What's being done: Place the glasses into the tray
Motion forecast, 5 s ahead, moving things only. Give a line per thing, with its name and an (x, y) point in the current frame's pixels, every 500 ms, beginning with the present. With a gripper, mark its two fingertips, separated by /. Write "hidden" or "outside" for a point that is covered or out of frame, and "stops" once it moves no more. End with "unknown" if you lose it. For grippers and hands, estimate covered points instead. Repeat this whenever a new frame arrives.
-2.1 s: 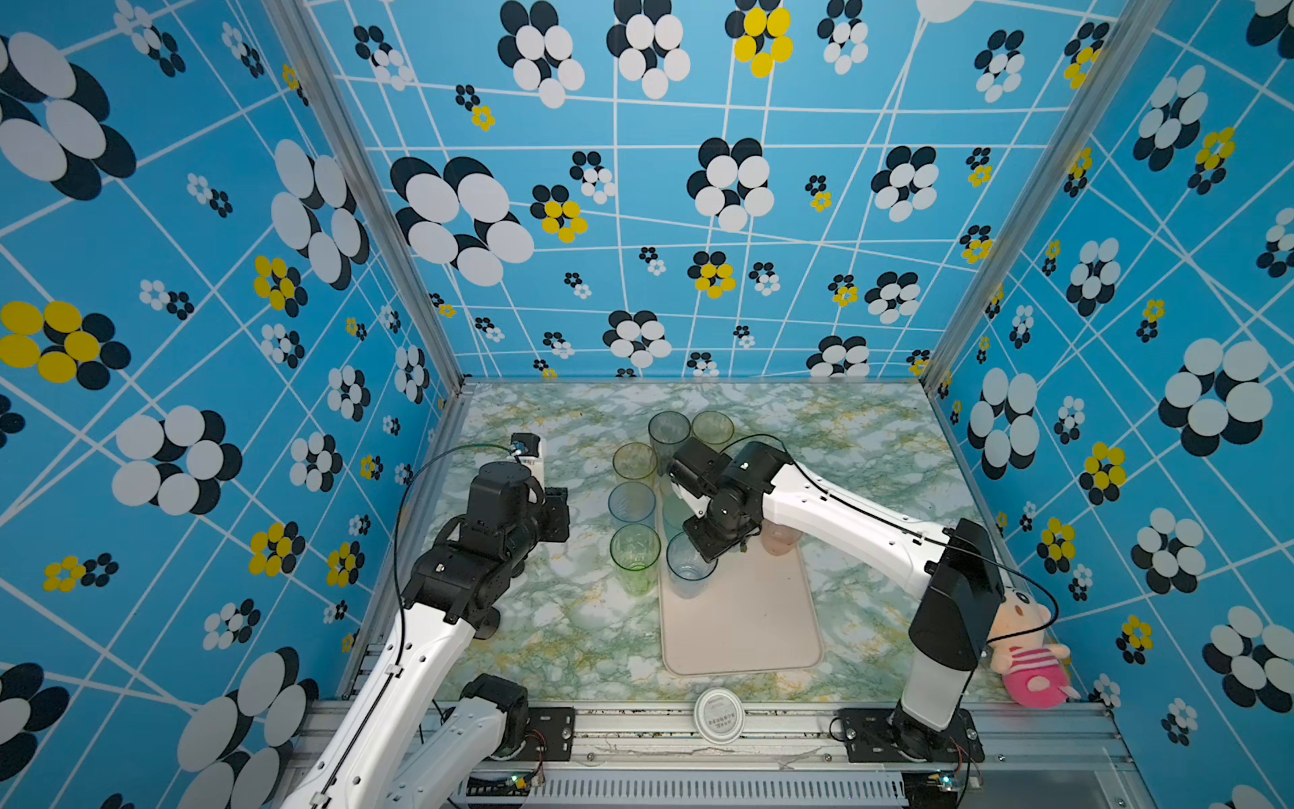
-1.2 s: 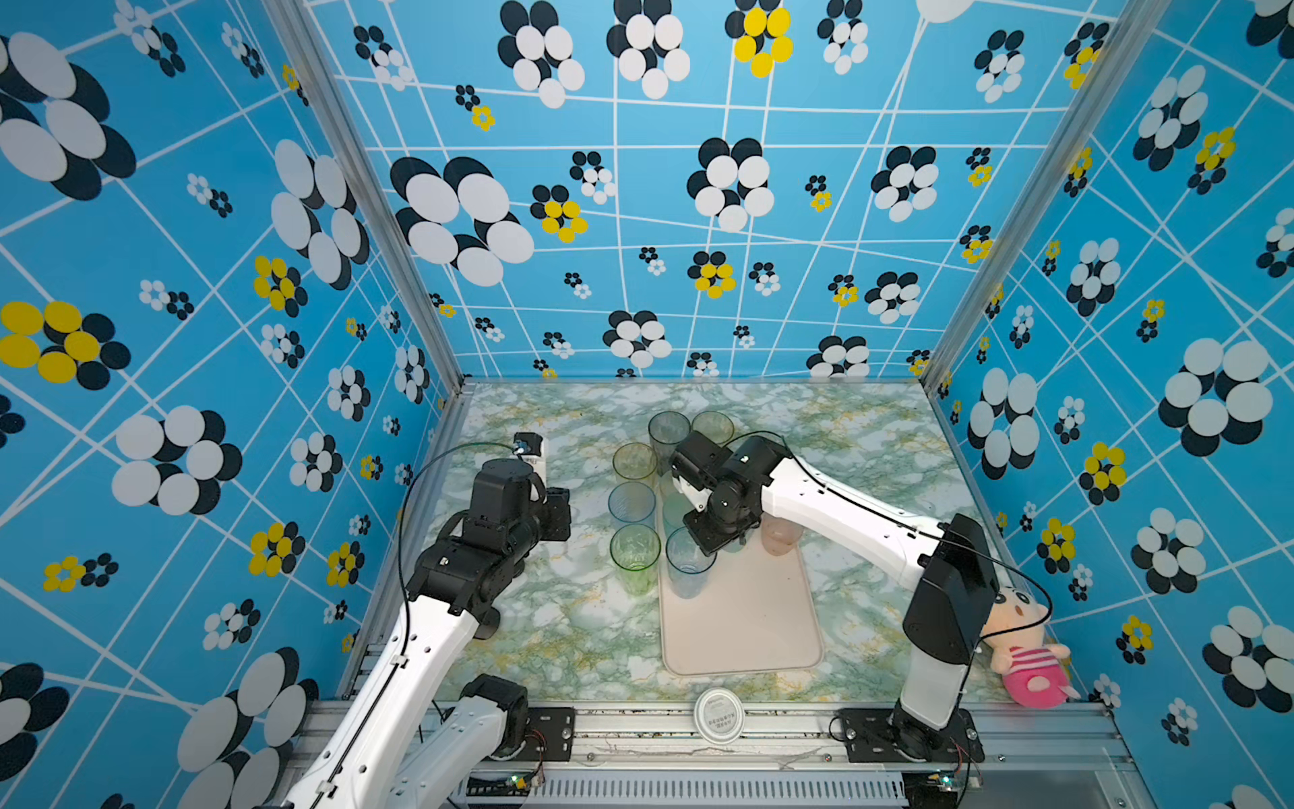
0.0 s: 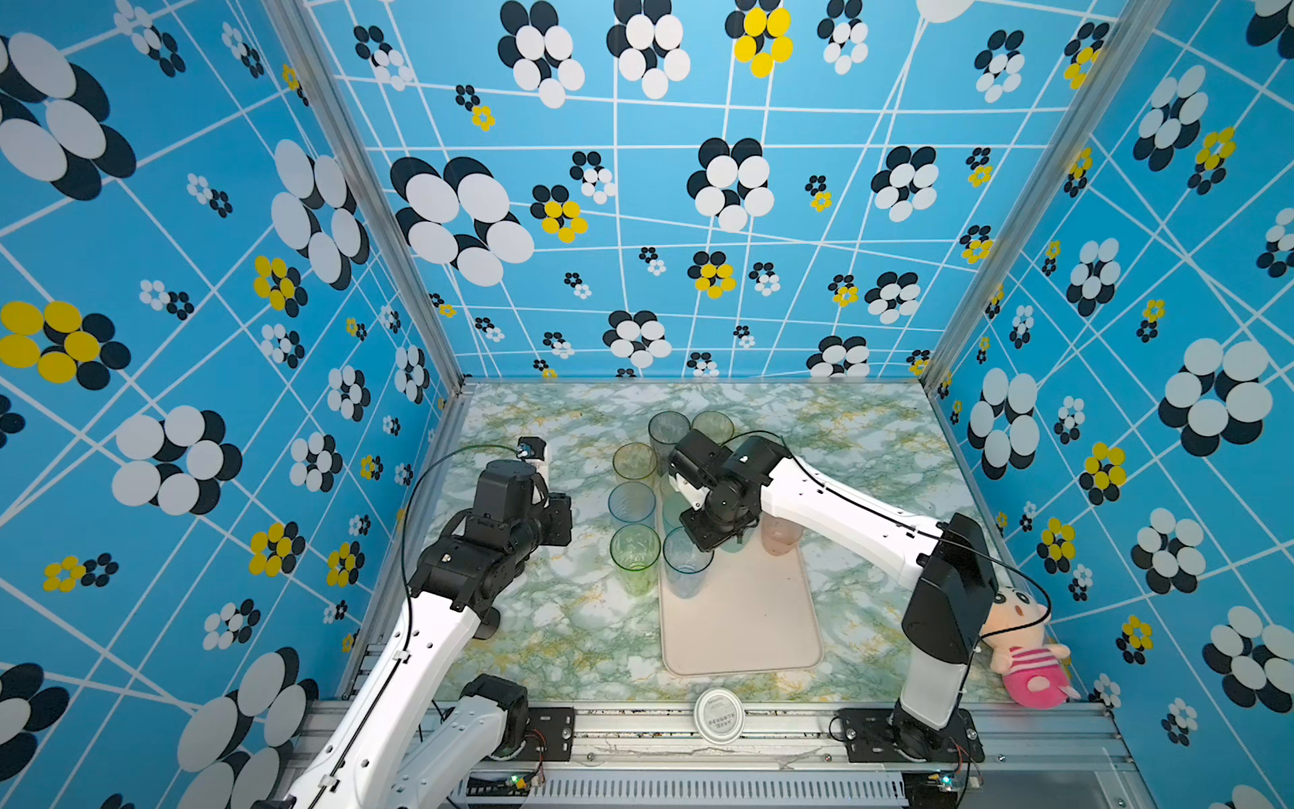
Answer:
robot's left gripper: (553, 499)/(570, 500) (553, 501)/(569, 502) (551, 510)/(567, 511) (575, 542)/(589, 544) (596, 545)/(610, 547) (603, 546)/(618, 549) (607, 538)/(620, 541) (613, 537)/(622, 539) (617, 537)/(620, 538) (616, 540)/(618, 540) (607, 558)/(608, 559)
robot's right gripper: (699, 541)/(708, 536) (698, 541)/(711, 534) (728, 516)/(746, 507) (825, 511)/(852, 509) (820, 510)/(847, 509) (814, 508)/(840, 507) stops

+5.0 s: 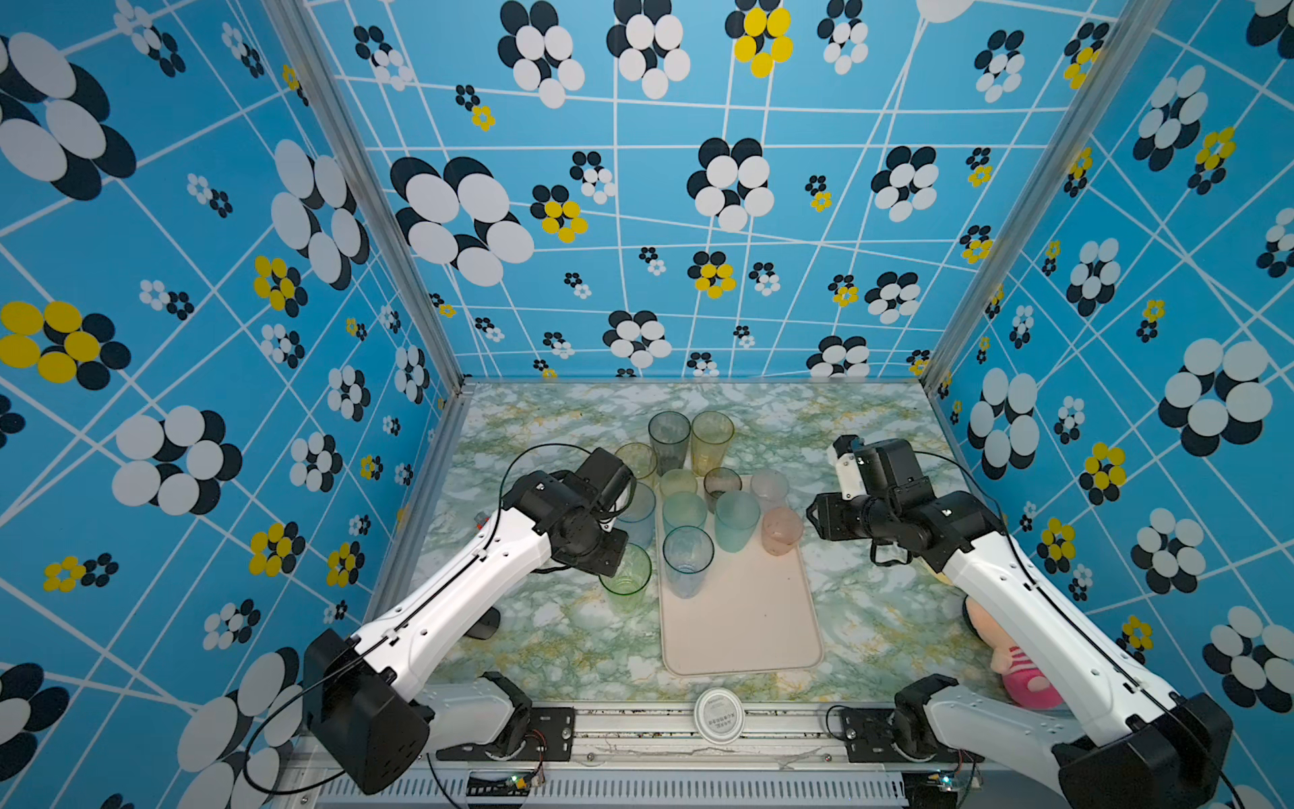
green glass: (627, 574) (651, 604) (685, 611) stops
robot's left gripper: (607, 558)/(608, 559) (635, 589)/(637, 590) (673, 589)/(674, 590) (677, 588)/(678, 589) (676, 585)/(682, 588) (675, 584)/(683, 589) (661, 572)/(670, 577) (608, 512)/(620, 515) (577, 481)/(593, 482) (582, 465)/(597, 466) (572, 474)/(588, 474)
robot's right gripper: (808, 513)/(834, 511) (807, 513)/(832, 511) (807, 513)/(832, 511) (807, 514)/(832, 512) (806, 515)/(832, 513) (806, 515)/(832, 513) (806, 516)/(831, 514) (803, 514)/(828, 512) (769, 485)/(795, 479) (709, 470)/(733, 459) (651, 481)/(670, 467)

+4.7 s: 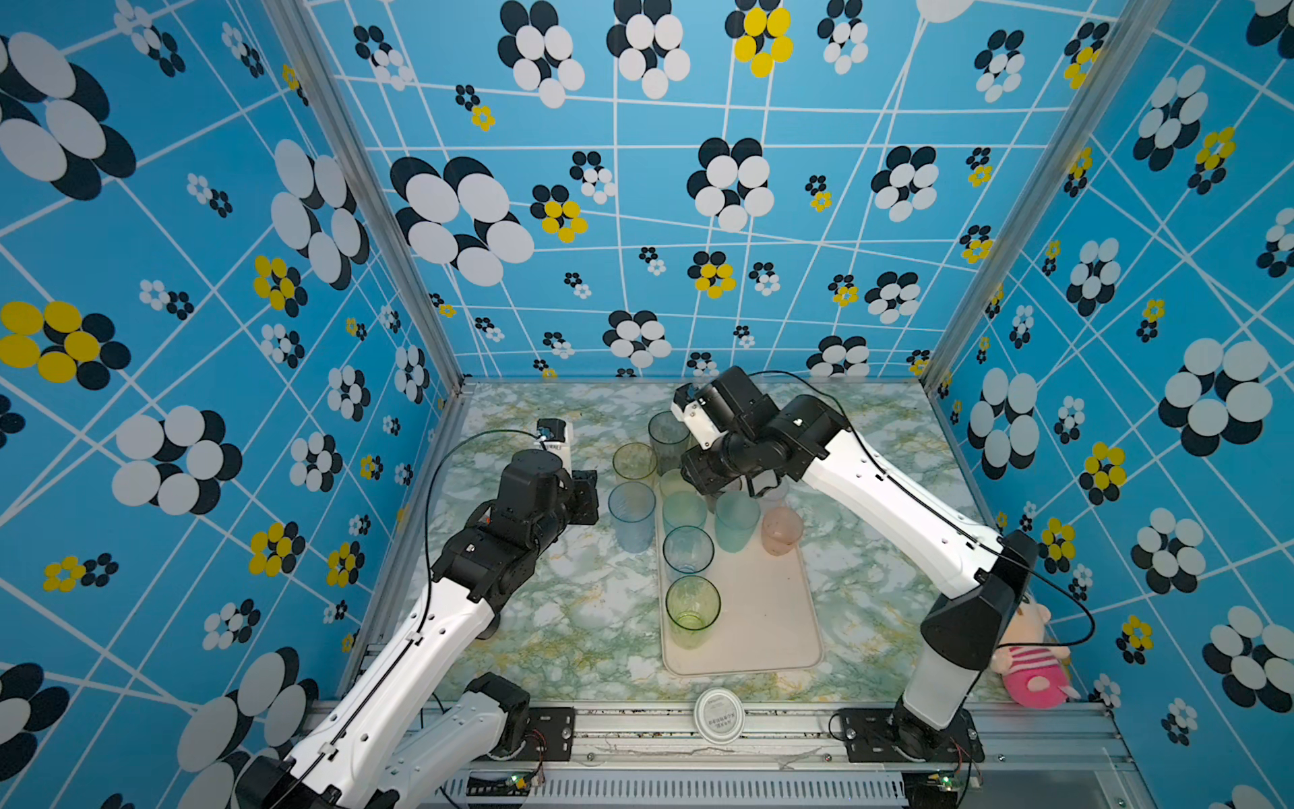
robot's left gripper: (580, 472)/(596, 473) (568, 475)/(584, 475) (559, 477)/(576, 477) (556, 482)/(573, 482) (553, 482)/(570, 482) (550, 483)/(567, 483) (547, 486)/(565, 485) (545, 488)/(563, 487) stops
robot's right gripper: (684, 476)/(705, 463) (635, 481)/(654, 467) (638, 492)/(652, 481) (647, 488)/(656, 482) (649, 491)/(658, 484) (649, 489)/(659, 483) (647, 493)/(655, 487) (647, 496)/(653, 492) (648, 496)/(649, 496) (639, 504)/(640, 503) (640, 482)/(641, 481)

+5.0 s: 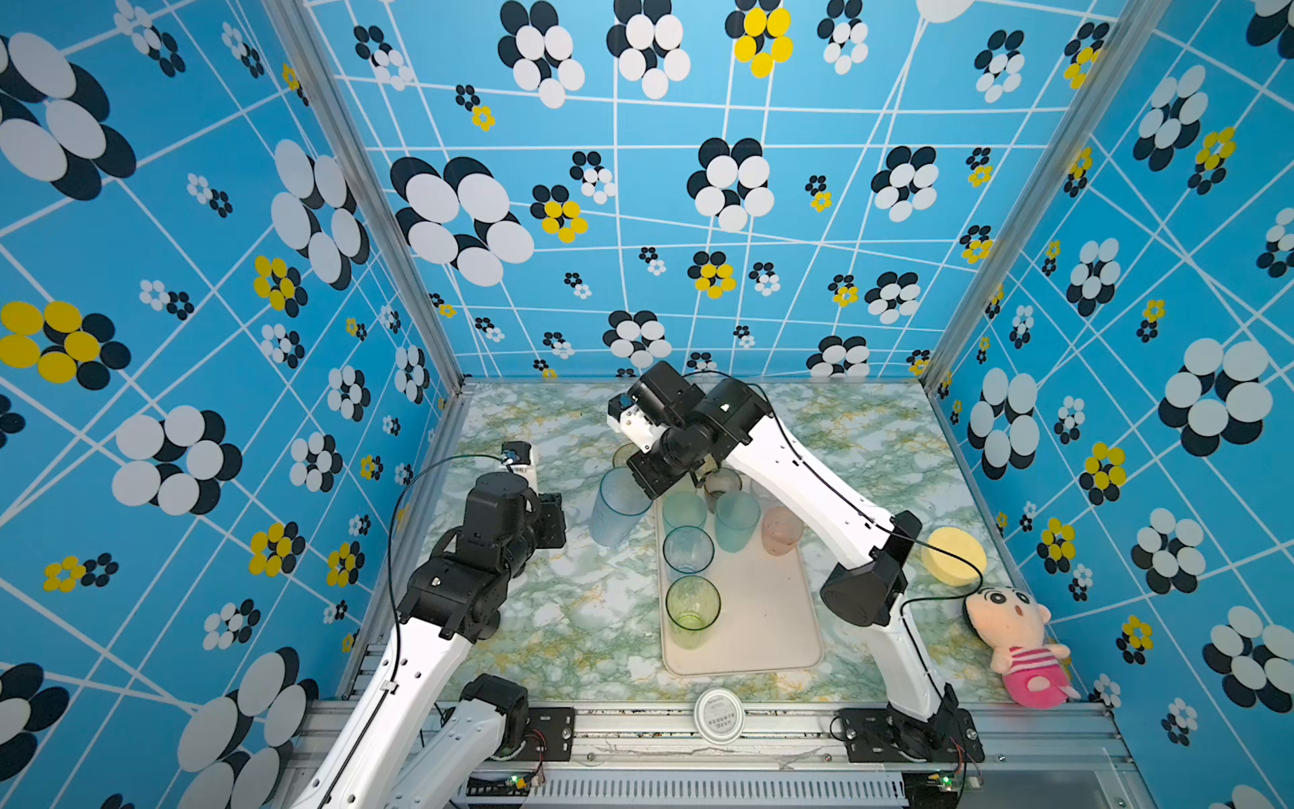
blue glass: (619, 506) (678, 521) (737, 536) (748, 548) stops
robot's right gripper: (639, 482)/(641, 481) (726, 469)/(727, 468) (787, 507)/(789, 506) (767, 528)/(768, 527) (756, 535)/(758, 534) (757, 535)/(759, 534) (757, 535)/(759, 534) (757, 535)/(760, 533) (755, 536)/(762, 532) (754, 536)/(763, 532) (756, 526)/(770, 520)

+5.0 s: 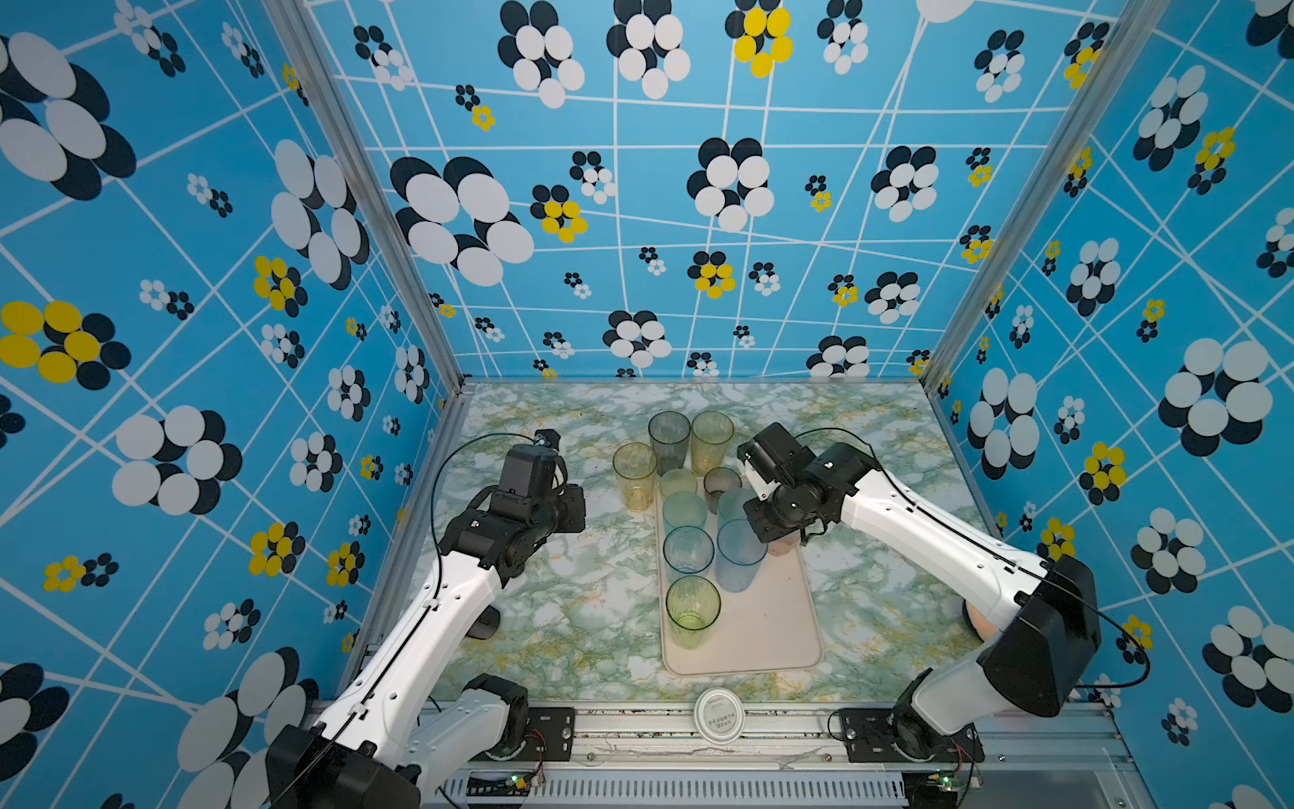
amber glass: (635, 475) (635, 475) (635, 475) (635, 475) (635, 475) (635, 475) (635, 474) (632, 467) (634, 462) (678, 503) (737, 568)
robot's left gripper: (566, 496)/(581, 495) (571, 482)/(586, 482) (589, 459)/(601, 459) (598, 455)/(609, 456) (609, 453)/(620, 454) (616, 453)/(623, 454) (617, 455)/(619, 455) (612, 455)/(614, 455) (602, 442)/(604, 442) (658, 472)/(659, 473) (743, 547)/(745, 550)
robot's right gripper: (756, 526)/(770, 520) (772, 507)/(791, 500) (793, 502)/(815, 497) (792, 501)/(814, 497) (792, 502)/(813, 499) (792, 504)/(814, 501) (793, 506)/(814, 503) (792, 506)/(813, 503) (801, 507)/(822, 505) (804, 505)/(826, 503) (812, 499)/(834, 499)

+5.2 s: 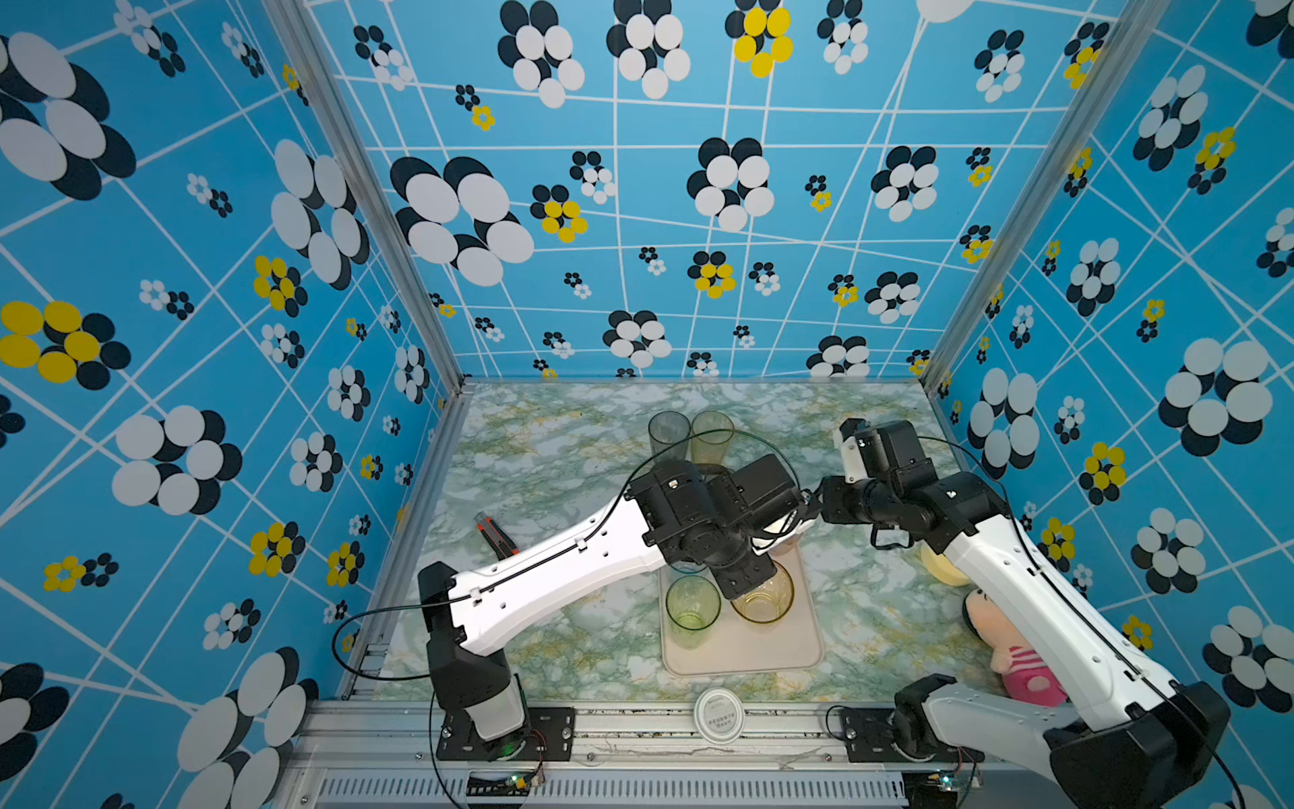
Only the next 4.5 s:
robot's left gripper: (753, 560)/(754, 562) (745, 581)/(746, 583) (745, 578)/(746, 580) (743, 578)/(745, 580) (744, 577)/(745, 578) (744, 575)/(747, 579) (745, 572)/(749, 578) (743, 573)/(747, 579) (743, 565)/(748, 571) (682, 470)/(688, 474)

